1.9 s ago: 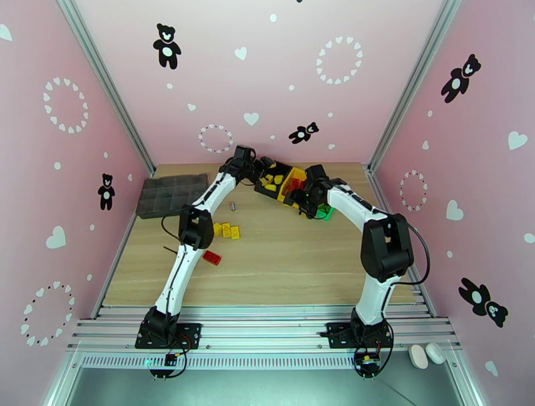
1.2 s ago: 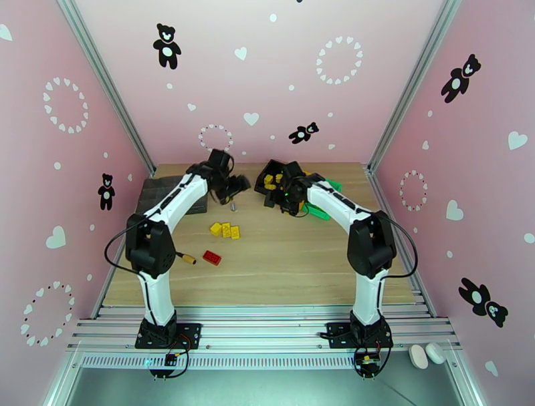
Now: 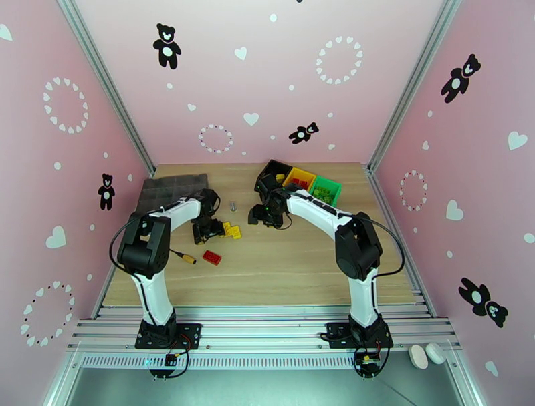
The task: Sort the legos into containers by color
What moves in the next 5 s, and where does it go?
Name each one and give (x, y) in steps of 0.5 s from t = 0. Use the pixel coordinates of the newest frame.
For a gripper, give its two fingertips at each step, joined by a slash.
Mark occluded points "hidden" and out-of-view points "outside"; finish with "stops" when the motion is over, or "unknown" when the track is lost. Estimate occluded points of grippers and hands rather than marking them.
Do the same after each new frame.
yellow lego brick: (217, 230) (214, 226) (230, 212) (246, 197) (260, 184) (266, 179) stops
left gripper: (203, 241)/(222, 232) (206, 231)/(218, 226) (223, 216)/(234, 210) (240, 201)/(249, 194) (256, 187)/(264, 178) (260, 183)/(273, 167) (247, 192)/(262, 178) (224, 214)/(242, 207) (223, 221)/(238, 217) (223, 225)/(236, 223) (225, 224)/(236, 222)
right gripper: (252, 222)/(271, 226) (254, 221)/(273, 226) (266, 214)/(283, 221) (277, 206)/(294, 215) (287, 200)/(303, 211) (289, 199)/(304, 211) (283, 202)/(299, 213) (268, 210)/(286, 219) stops

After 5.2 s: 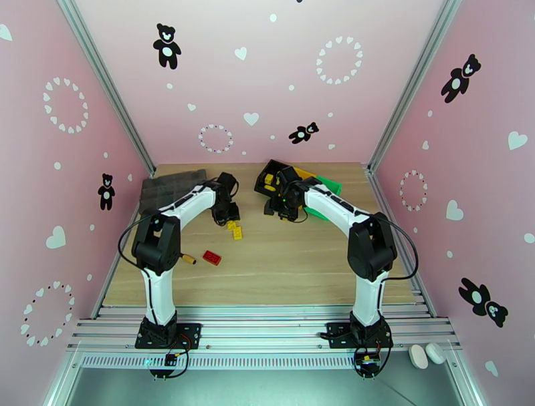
yellow lego brick: (231, 224) (252, 204) (270, 185) (278, 176) stops
yellow lego brick: (237, 233) (237, 233) (237, 233) (237, 233) (237, 233) (237, 233) (237, 233) (237, 233) (239, 232) (242, 229) (258, 206)
left gripper: (226, 224)/(236, 221) (246, 205)/(255, 199) (260, 187)/(270, 177) (258, 185)/(272, 171) (245, 201)/(261, 190) (233, 217)/(251, 210) (226, 231)/(245, 226) (230, 235)/(244, 232) (233, 233)/(245, 230) (236, 230)/(248, 227) (252, 209)/(262, 203)
right gripper: (268, 212)/(285, 220) (281, 209)/(297, 219) (290, 206)/(305, 217) (291, 205)/(306, 217) (284, 209)/(301, 219) (278, 212)/(296, 222) (274, 214)/(293, 223) (273, 214)/(292, 223) (274, 213)/(292, 222) (278, 212)/(295, 221) (282, 209)/(298, 219)

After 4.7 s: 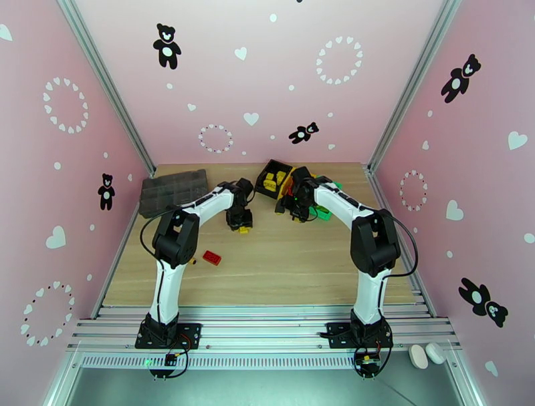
yellow lego brick: (243, 227) (267, 192) (270, 180) stops
red lego brick: (211, 257) (211, 257) (211, 257) (211, 257) (211, 257) (211, 257) hidden hidden (242, 233) (262, 218) (284, 197)
left gripper: (237, 229)/(249, 226) (262, 195)/(271, 188) (262, 182)/(274, 167) (230, 205)/(246, 188) (198, 229)/(217, 208) (173, 249)/(193, 226) (170, 256)/(190, 231) (168, 264)/(187, 237) (183, 258)/(201, 232) (220, 231)/(237, 209) (243, 212)/(259, 192)
right gripper: (279, 211)/(297, 221) (283, 207)/(299, 218) (291, 206)/(306, 216) (263, 219)/(276, 221) (236, 232)/(247, 227) (214, 244)/(223, 232) (212, 251)/(219, 241) (210, 259)/(216, 249) (227, 246)/(233, 238) (257, 218)/(267, 216) (279, 193)/(292, 198)

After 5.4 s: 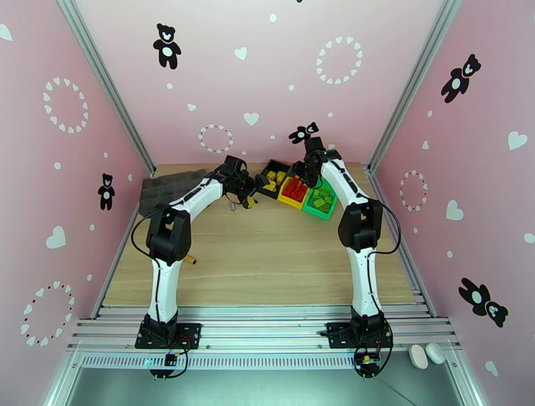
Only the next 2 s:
left gripper: (251, 206)/(265, 185) (218, 209)/(243, 192) (177, 209)/(206, 203) (154, 216)/(189, 213) (153, 231)/(186, 222)
right gripper: (290, 175)/(306, 185) (284, 192)/(303, 200) (325, 205)/(353, 205) (336, 215)/(373, 219) (331, 223)/(366, 225)

